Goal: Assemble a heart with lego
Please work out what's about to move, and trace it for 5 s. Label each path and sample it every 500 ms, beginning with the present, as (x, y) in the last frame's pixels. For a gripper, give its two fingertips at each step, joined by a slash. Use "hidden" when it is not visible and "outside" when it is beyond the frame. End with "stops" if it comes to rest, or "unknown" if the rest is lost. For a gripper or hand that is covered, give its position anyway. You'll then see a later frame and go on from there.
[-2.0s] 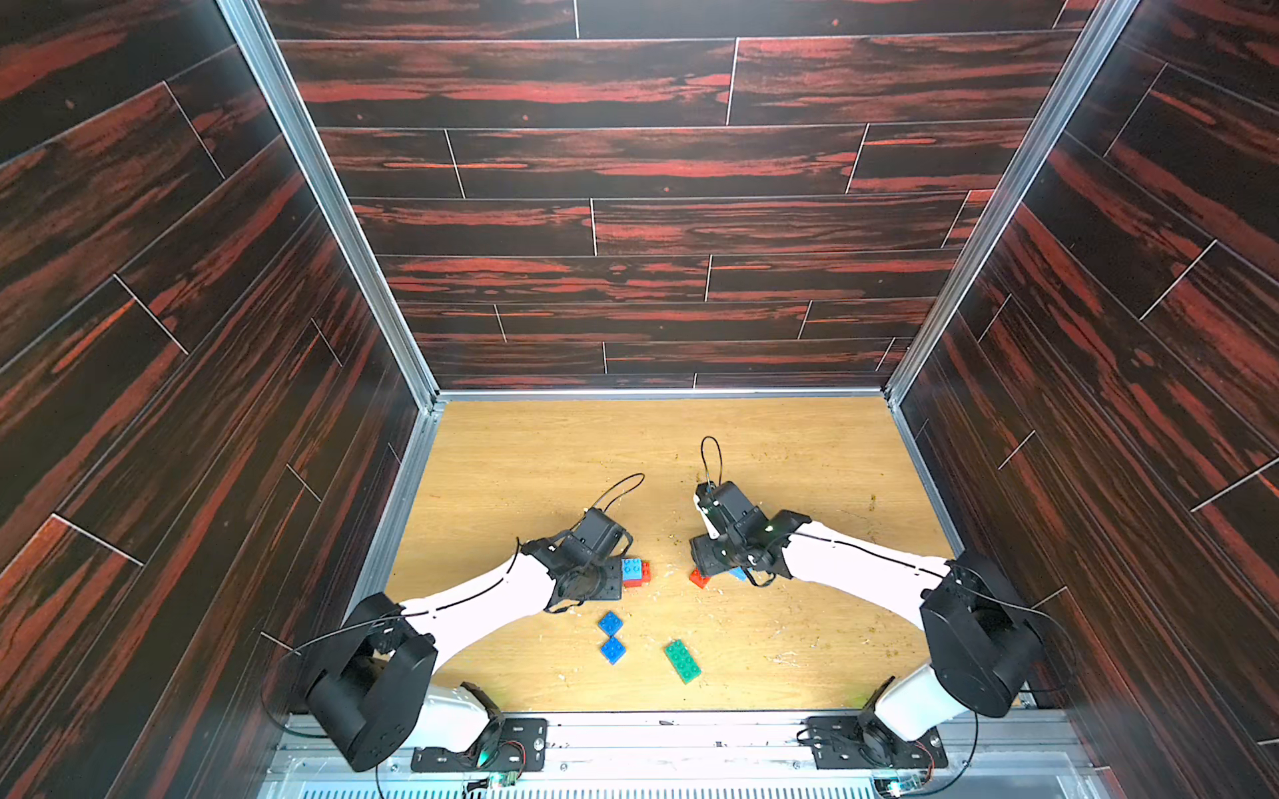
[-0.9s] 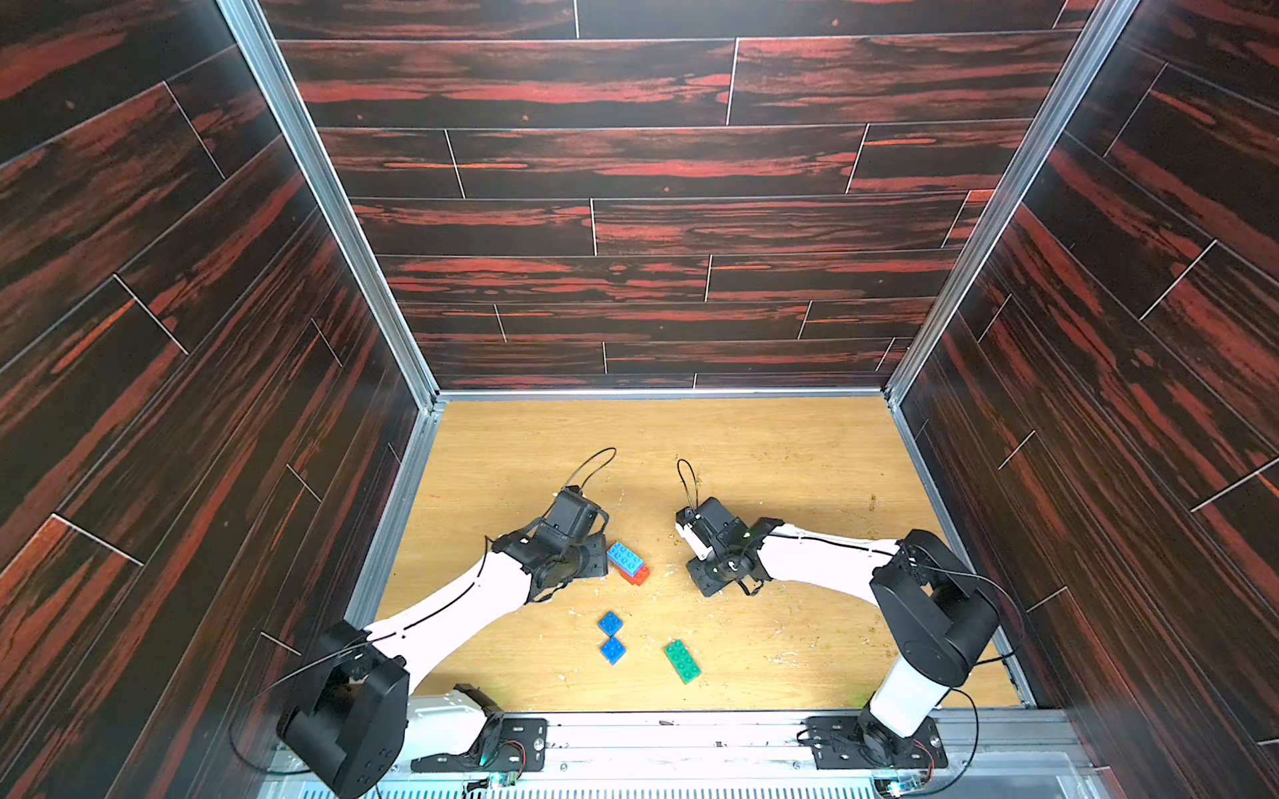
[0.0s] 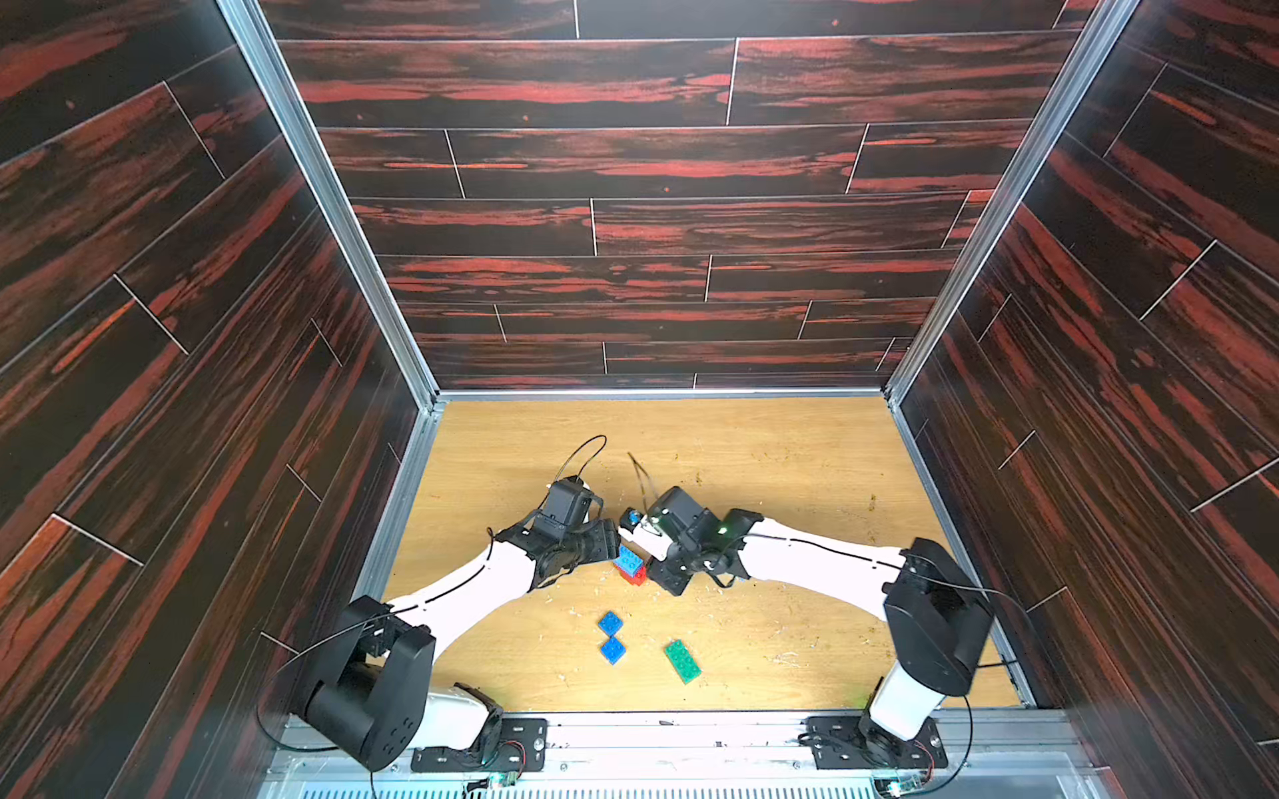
robot's left gripper: (587, 544)/(618, 538) (595, 549)/(621, 541) (600, 552)/(621, 545) (608, 550)/(624, 544) (605, 551)/(620, 546) (601, 564)/(618, 560) (597, 565)/(615, 561) (592, 567)/(610, 563) (592, 567)/(610, 563) (592, 567)/(610, 562) (589, 548)/(608, 543)
robot's right gripper: (649, 576)/(658, 562) (643, 580)/(652, 568) (639, 580)/(648, 568) (638, 580)/(648, 568) (636, 580)/(648, 565) (632, 563)/(653, 543) (629, 557)/(655, 543) (622, 569)/(654, 570) (622, 574)/(651, 580) (624, 572)/(644, 576) (638, 565)/(656, 573)

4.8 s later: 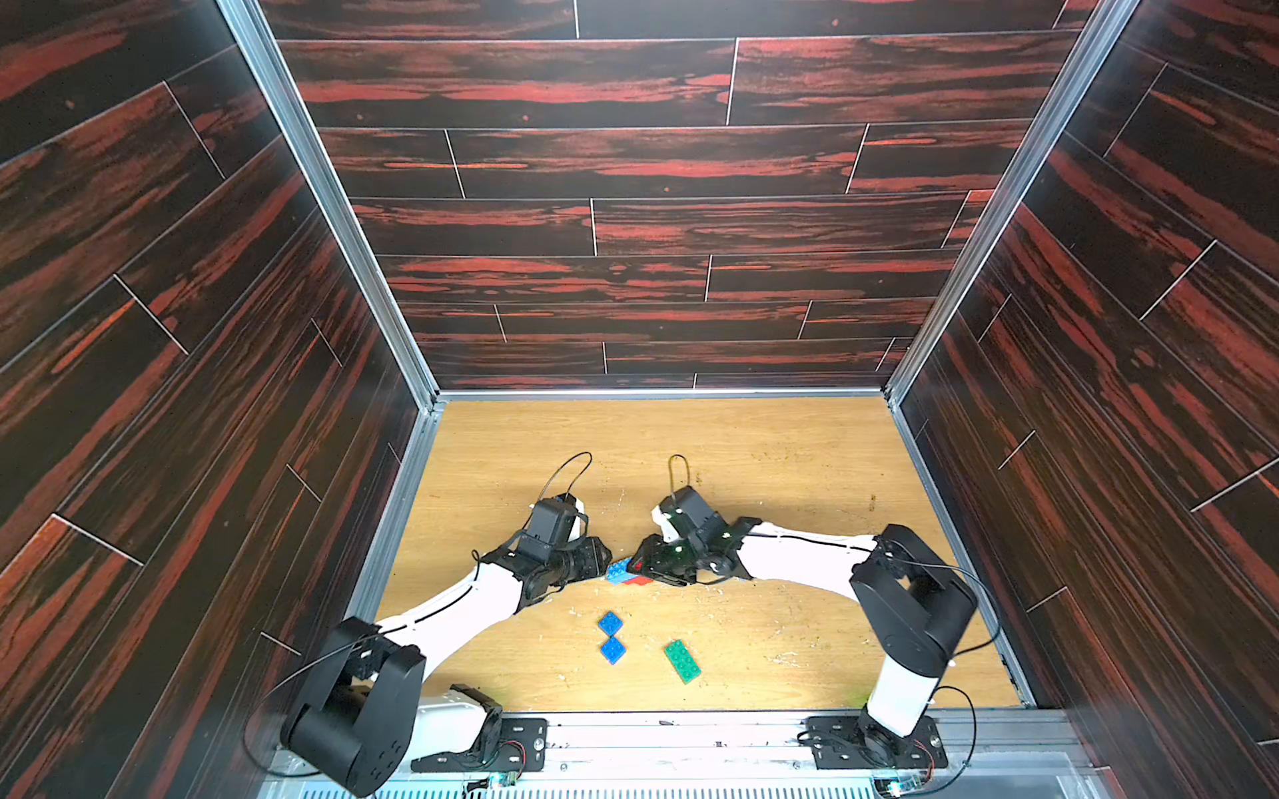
light blue lego brick: (621, 569) (633, 563) (643, 560) (652, 561) (652, 561) (652, 561) (652, 561) hidden (652, 562) stops
long red lego brick: (633, 575) (645, 571) (655, 570) (664, 573) (665, 573) (665, 573) (665, 573) hidden (665, 573) stops
small red lego brick: (642, 569) (656, 565) (668, 564) (677, 567) (677, 567) (677, 567) (677, 567) hidden (677, 567) stops
green lego brick: (681, 659) (681, 659) (681, 659) (681, 659) (681, 659) hidden hidden (652, 585) (647, 557) stops
robot's left gripper: (592, 559)/(611, 555) (586, 543)/(606, 539) (586, 542)/(607, 538) (582, 541)/(603, 536) (560, 548)/(589, 541) (555, 548)/(585, 539) (554, 548)/(586, 539) (560, 535)/(596, 525) (547, 532)/(582, 519) stops
robot's right gripper: (629, 568)/(648, 574) (641, 561)/(661, 571) (643, 556)/(667, 572) (660, 560)/(692, 577) (669, 661)/(703, 643) (675, 669)/(698, 650) (675, 658)/(688, 646) (643, 567)/(652, 550) stops

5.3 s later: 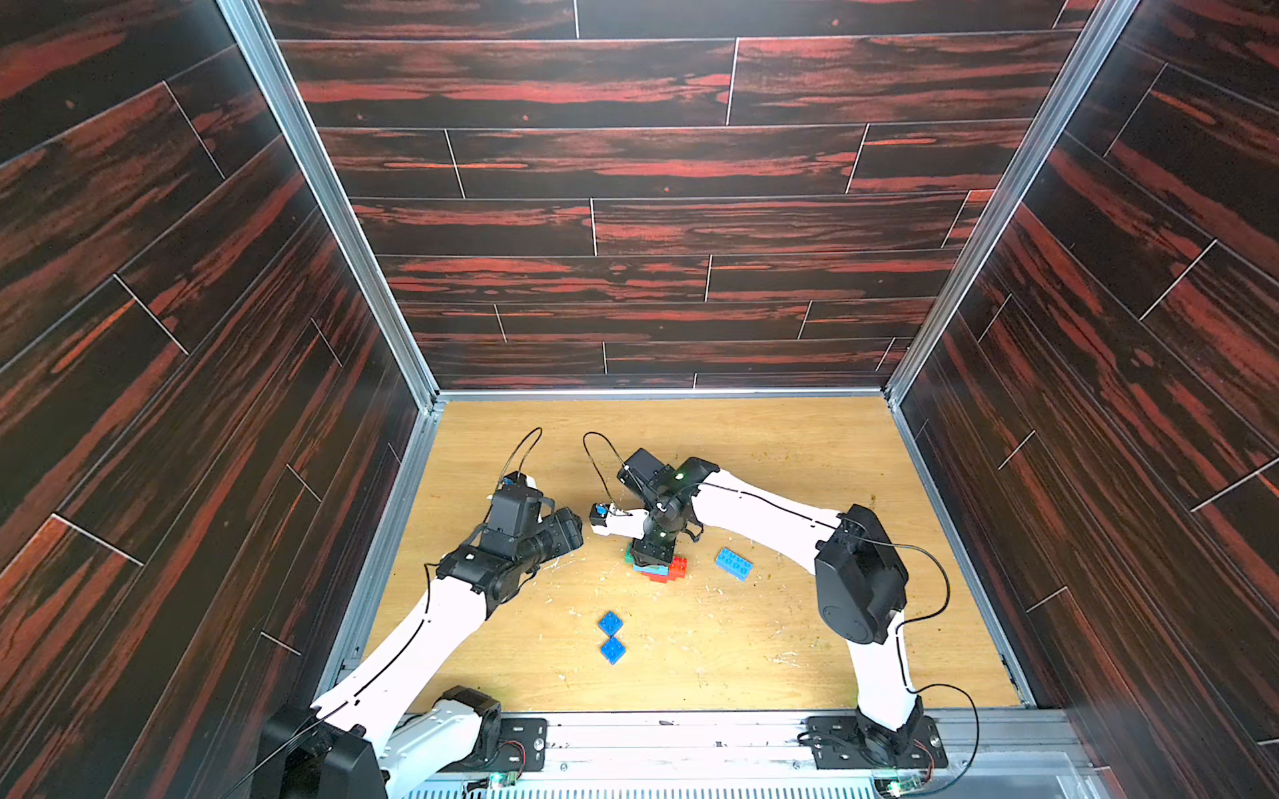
robot's left gripper: (545, 536)/(579, 521) (544, 537)/(579, 523) (544, 539)/(578, 524) (544, 539)/(578, 525) (556, 543)/(593, 529) (591, 543)/(627, 538) (605, 547)/(642, 547) stops
robot's right gripper: (639, 563)/(642, 548) (641, 561)/(646, 546) (641, 561)/(645, 546) (638, 565)/(646, 541) (645, 539)/(673, 501) (672, 542)/(712, 535) (671, 554)/(710, 552) stops

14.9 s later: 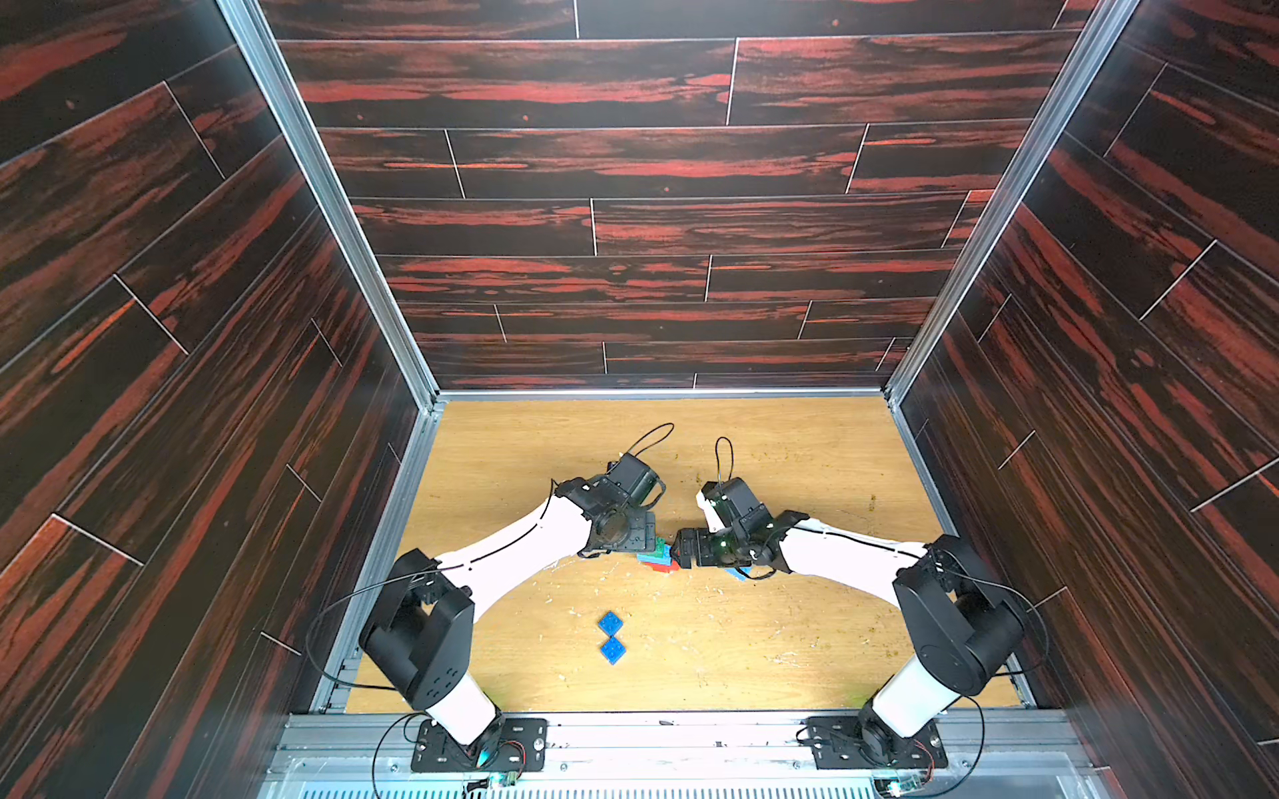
robot's right gripper: (671, 554)/(713, 553) (671, 554)/(712, 553) (671, 554)/(713, 553) (671, 554)/(713, 553) (670, 557)/(711, 555) (670, 556)/(711, 555) (670, 553)/(711, 552) (672, 542)/(714, 541) (679, 553)/(722, 552) (678, 547)/(722, 545) (685, 536)/(730, 533)

